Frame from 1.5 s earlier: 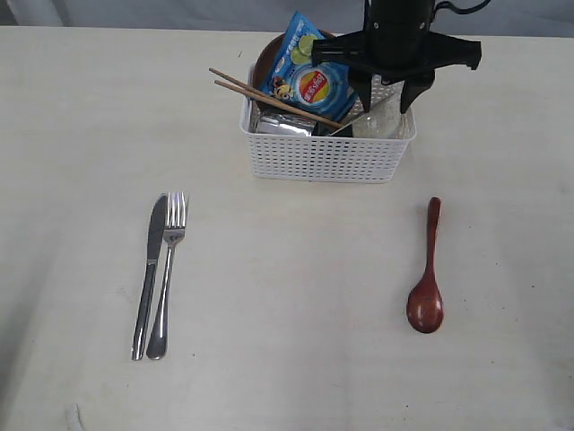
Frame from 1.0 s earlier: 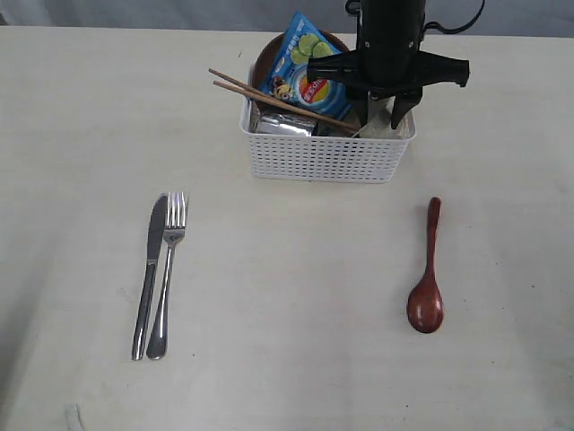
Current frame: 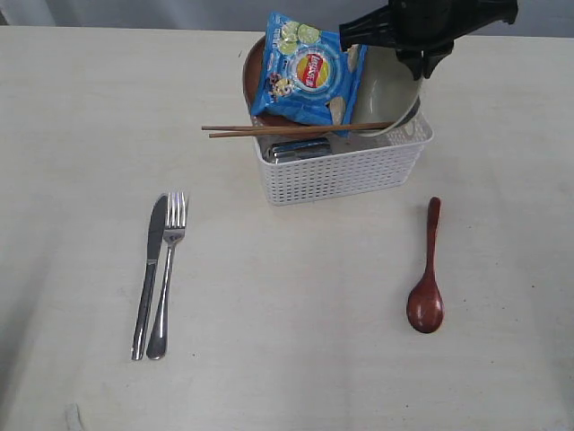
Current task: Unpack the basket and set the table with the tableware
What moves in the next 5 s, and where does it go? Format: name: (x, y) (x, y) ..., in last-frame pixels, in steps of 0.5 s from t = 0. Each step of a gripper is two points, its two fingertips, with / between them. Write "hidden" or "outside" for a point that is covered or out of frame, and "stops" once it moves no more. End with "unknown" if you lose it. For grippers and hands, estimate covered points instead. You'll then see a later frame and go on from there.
white ceramic bowl: (384, 92) (408, 72) (432, 52) (450, 36) (420, 33) (319, 34) (299, 204) (293, 231) (288, 259) stops
wooden chopstick: (297, 127) (311, 130) (325, 132) (340, 149) (343, 157) (343, 157) hidden hidden (343, 157) stops
wooden chopstick: (300, 131) (314, 136) (327, 140) (343, 157) (348, 164) (348, 164) hidden hidden (348, 164) stops
white plastic basket: (339, 137) (350, 137) (360, 137) (367, 137) stops
blue chip bag: (310, 73) (319, 74) (327, 76) (333, 81) stops
brown wooden plate: (295, 82) (303, 83) (312, 84) (317, 84) stops
shiny metal cup: (299, 154) (311, 154) (324, 154) (331, 152) (331, 152) (331, 152) hidden hidden (331, 152) stops
robot's right gripper: (419, 74)/(423, 73) (438, 58)/(442, 56) (467, 19)/(472, 17) outside (469, 1)/outside (378, 3)/(382, 3) (350, 214)/(355, 214) (341, 252)/(345, 251) (329, 245)/(334, 245) (316, 246)/(353, 240) (414, 207)/(456, 203)

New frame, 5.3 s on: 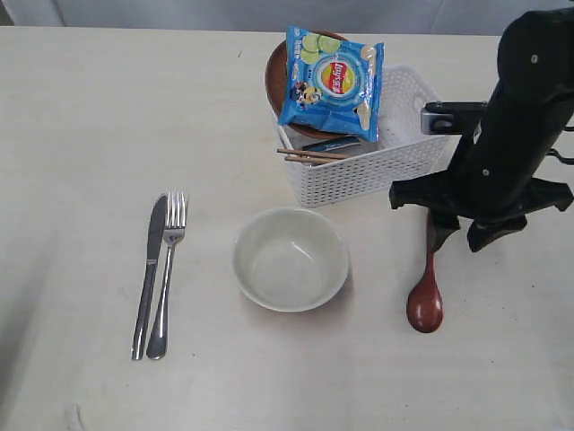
red-brown wooden spoon: (428, 267) (428, 267) (433, 232) (288, 147) (265, 179) (279, 220) (281, 233) (275, 235) (275, 235) (274, 238) hidden
robot's right gripper: (434, 244)/(476, 245) (421, 266)/(449, 267) (436, 247)/(443, 247) (260, 116)/(267, 116) (257, 181)/(263, 179) (274, 221)/(280, 218) (276, 237)/(289, 229) (252, 223)/(282, 204) (258, 248)/(290, 231) (254, 259)/(285, 243) (263, 255)/(277, 248)

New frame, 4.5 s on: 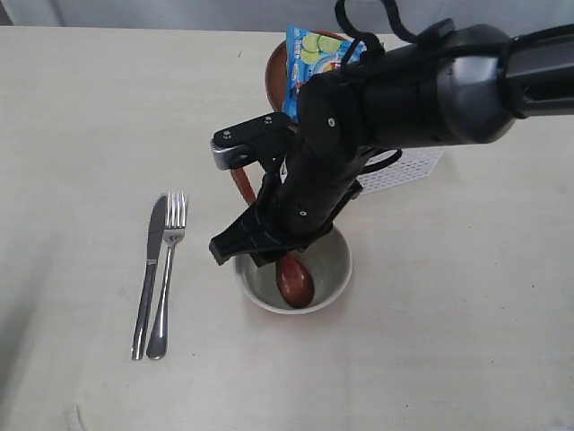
white ceramic bowl: (294, 263) (297, 262) (300, 261) (302, 260) hidden hidden hidden (305, 259) (305, 259) (305, 259) (300, 260)
red-brown wooden spoon: (274, 238) hidden hidden hidden hidden hidden hidden (268, 248) (268, 248) (268, 248) (264, 249)
robot's right gripper: (254, 259)/(285, 243) (263, 255)/(277, 248) (301, 213)/(313, 202) (286, 212)/(295, 196) (286, 238)/(293, 223) (285, 248)/(296, 223) (283, 259)/(303, 219) (339, 218)/(371, 204) (330, 213)/(365, 209) (330, 236)/(363, 229) (331, 247)/(363, 240)

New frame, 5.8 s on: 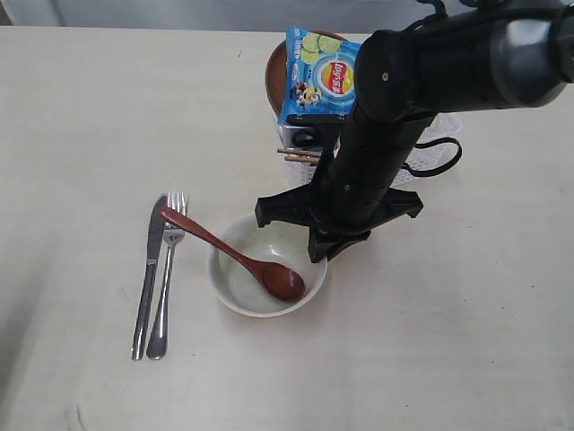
wooden chopstick: (343, 157) (343, 157) (343, 157) (343, 157) (343, 157) (342, 147) (337, 113) (324, 52) (268, 99) (160, 301) (215, 271)
robot's right gripper: (315, 255)/(321, 255) (308, 245)/(346, 238) (276, 150)/(307, 125) (280, 182)/(297, 146) (298, 171)/(311, 134) (304, 148)/(306, 141) (310, 99)/(313, 93) outside outside (126, 159)/(136, 156) (209, 154)/(215, 154)

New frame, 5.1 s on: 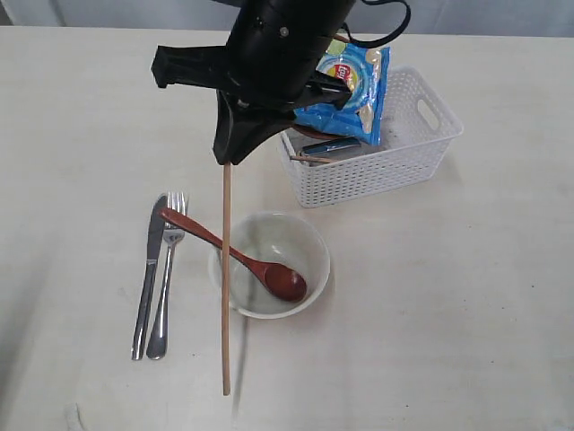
wooden chopstick: (226, 265) (277, 252) (378, 241) (472, 239) (487, 275) (486, 267) (485, 263) (488, 259) (482, 265) (476, 271) (476, 267)
robot's right gripper: (216, 158)/(223, 158) (278, 146)/(284, 147) (307, 129)/(313, 128) (438, 174)/(444, 171) (420, 210)/(424, 206) (416, 229)/(440, 204) (468, 262)/(492, 239) (453, 277)/(474, 256) (451, 259)/(472, 237) (461, 284)/(481, 262) (474, 279)/(477, 275)

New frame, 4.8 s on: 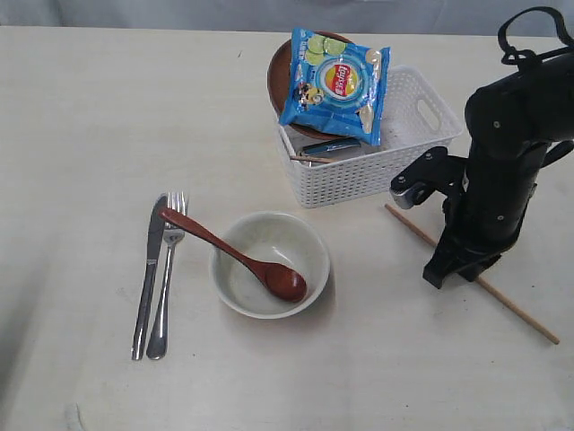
wooden chopstick: (472, 274) (483, 257) (281, 265) (262, 270) (243, 275) (232, 276) (232, 274) stops
robot's right gripper: (471, 278)/(474, 274) (480, 259)/(484, 256) (279, 255)/(285, 256) (244, 249)/(249, 252) (245, 256)/(250, 258) (230, 264)/(235, 266) (215, 257)/(246, 269) (258, 170)/(291, 176) (297, 161)/(311, 127) (308, 170)/(319, 137) (303, 179)/(312, 148)

